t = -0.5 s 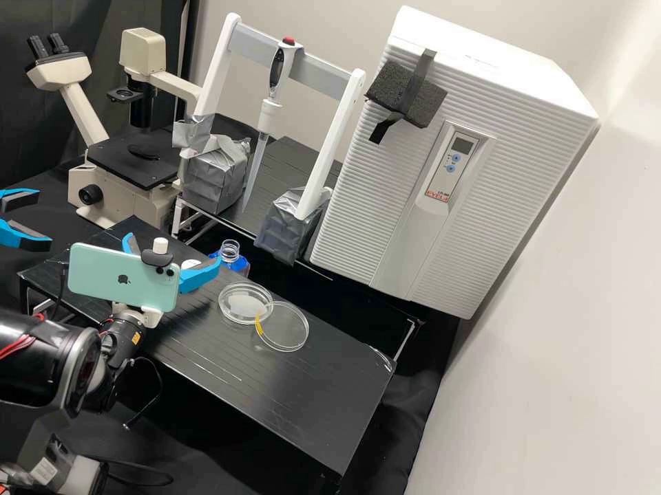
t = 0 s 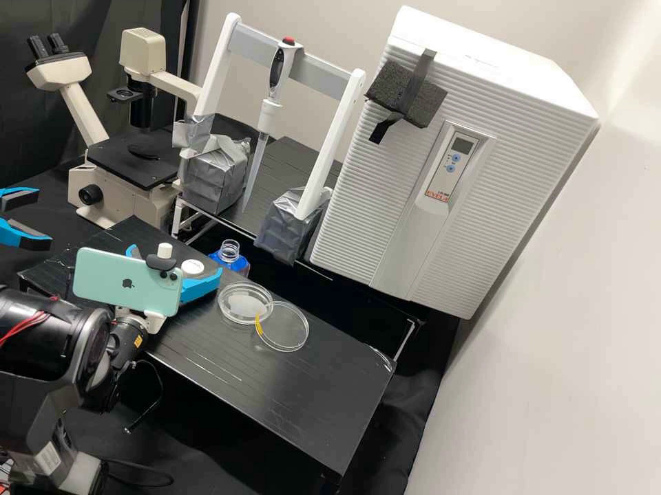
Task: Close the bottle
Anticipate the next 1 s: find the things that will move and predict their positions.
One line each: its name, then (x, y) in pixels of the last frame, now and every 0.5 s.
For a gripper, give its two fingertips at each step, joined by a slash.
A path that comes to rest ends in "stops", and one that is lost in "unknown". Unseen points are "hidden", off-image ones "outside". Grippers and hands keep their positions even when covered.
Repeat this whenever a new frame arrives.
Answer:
robot's right gripper: (224, 274)/(125, 248) (197, 262)/(171, 255) (206, 264)/(180, 257)

